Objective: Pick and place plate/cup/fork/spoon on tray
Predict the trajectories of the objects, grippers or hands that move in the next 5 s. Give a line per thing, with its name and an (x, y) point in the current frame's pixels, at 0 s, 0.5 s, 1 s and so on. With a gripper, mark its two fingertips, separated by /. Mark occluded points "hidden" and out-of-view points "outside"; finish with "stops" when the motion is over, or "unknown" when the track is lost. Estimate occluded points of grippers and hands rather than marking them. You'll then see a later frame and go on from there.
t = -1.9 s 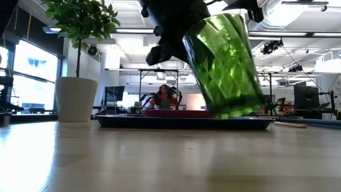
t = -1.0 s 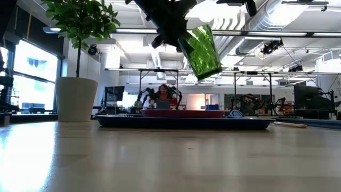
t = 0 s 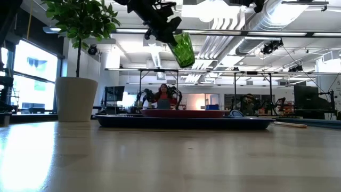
green translucent cup: (182, 50) (179, 58) (176, 59) (174, 58) (168, 58) (154, 62) (151, 68) (162, 81) (163, 93) stops
robot's left gripper: (175, 44)/(176, 44) (173, 51)/(173, 51) (173, 52)/(174, 52) (173, 50)/(173, 50) (171, 51)/(171, 51) (153, 57)/(153, 56) (158, 62)/(158, 62) (168, 77)/(168, 77) (169, 85)/(169, 84) (169, 85)/(169, 82) (164, 79)/(164, 75)
robot's right gripper: outside/(229, 2) (219, 31)/(223, 36) (207, 30)/(211, 36) (193, 35)/(198, 42) (184, 31)/(189, 39) (192, 40)/(199, 48) (196, 43)/(203, 50) stops

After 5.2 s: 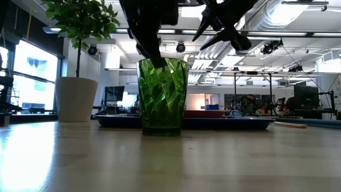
green translucent cup: (163, 96) (163, 96) (163, 96) (163, 96) (163, 96) (164, 96) (166, 91) (172, 80) (185, 69) (201, 67) (218, 79)
robot's left gripper: (160, 68)/(160, 64) (147, 24)/(146, 18) (137, 11)/(136, 4) (136, 13)/(136, 6) (136, 13)/(136, 6) (136, 13)/(136, 6) (136, 13)/(136, 6) (136, 13)/(136, 6) (137, 17)/(137, 11) (136, 25)/(137, 22) (133, 30)/(135, 28)
robot's right gripper: (194, 42)/(200, 49) (181, 12)/(186, 22) (187, 23)/(193, 31) (181, 49)/(189, 56) (181, 68)/(190, 74) (181, 77)/(190, 82) (186, 82)/(186, 82) (184, 66)/(184, 66) (197, 55)/(197, 55) (210, 63)/(210, 63) (225, 71)/(225, 71)

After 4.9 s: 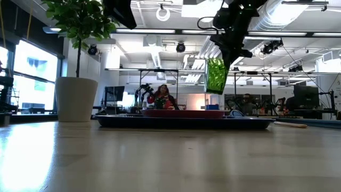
green translucent cup: (216, 76) (222, 89) (222, 99) (222, 104) stops
robot's right gripper: (223, 70)/(223, 70) (228, 82)/(228, 82) (226, 94)/(226, 94) (227, 97)/(228, 97) (226, 97)/(228, 97) (226, 86)/(229, 87) (236, 68)/(239, 69) (260, 73)/(265, 74) (275, 86)/(282, 86) (277, 103)/(287, 103) (279, 115)/(289, 115)

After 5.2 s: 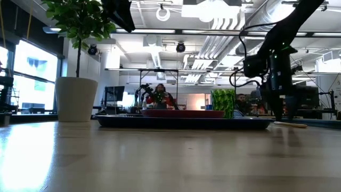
spoon with wooden handle: (286, 124) (284, 124) (284, 123) (280, 115) (270, 96) (261, 67) (253, 38) (255, 70) (257, 102) (270, 117) (283, 133)
robot's left gripper: (131, 32)/(134, 30) (131, 32)/(134, 30) (131, 32)/(134, 30) (131, 32)/(134, 30) (131, 32)/(134, 30) (131, 32)/(134, 30) (132, 32)/(135, 30) (134, 29)/(139, 24) (135, 20)/(140, 13) (134, 13)/(140, 5) (134, 12)/(139, 4)
robot's right gripper: (280, 121)/(290, 121) (281, 126)/(288, 126) (283, 126)/(286, 126) (276, 116)/(278, 115) (271, 96)/(274, 96) (264, 65)/(267, 65) (247, 40)/(250, 42) (249, 66)/(252, 67) (248, 103)/(252, 105) (268, 121)/(273, 122) (279, 138)/(285, 139)

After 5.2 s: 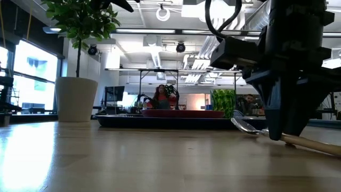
robot's left gripper: (133, 12)/(139, 4) (134, 12)/(139, 4) (134, 12)/(138, 4) (133, 12)/(139, 4) outside outside outside outside outside (256, 34)/(270, 21) (270, 2)/outside
robot's right gripper: (280, 140)/(286, 142) (271, 139)/(284, 141) (259, 111)/(271, 114) (219, 49)/(225, 54) (225, 14)/(228, 19) outside/(251, 6) (260, 9)/(260, 14) (261, 10)/(261, 15) (267, 15)/(267, 19) (266, 15)/(266, 20) (264, 18)/(264, 22)

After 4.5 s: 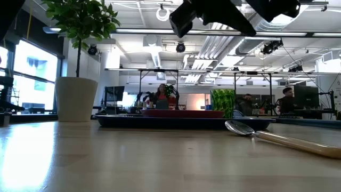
spoon with wooden handle: (283, 140) (283, 140) (283, 140) (283, 140) (283, 140) (283, 140) (283, 140) (283, 140) (281, 140) (267, 140) (253, 140)
robot's left gripper: (256, 34)/(270, 21) (270, 2)/outside (268, 1)/outside (265, 26)/(279, 13) (269, 84)/(286, 73) (250, 113)/(268, 105) (247, 121)/(265, 114) (251, 128)/(268, 120) (253, 145)/(271, 138) (238, 151)/(248, 148) (234, 151)/(240, 150)
robot's right gripper: (266, 15)/(266, 20) (264, 18)/(264, 22) (264, 18)/(264, 22) (264, 18)/(264, 22) (264, 18)/(264, 22) (264, 18)/(264, 22) (263, 18)/(264, 22) (263, 18)/(264, 22) (262, 17)/(263, 21) (259, 14)/(260, 19) (259, 14)/(260, 19)

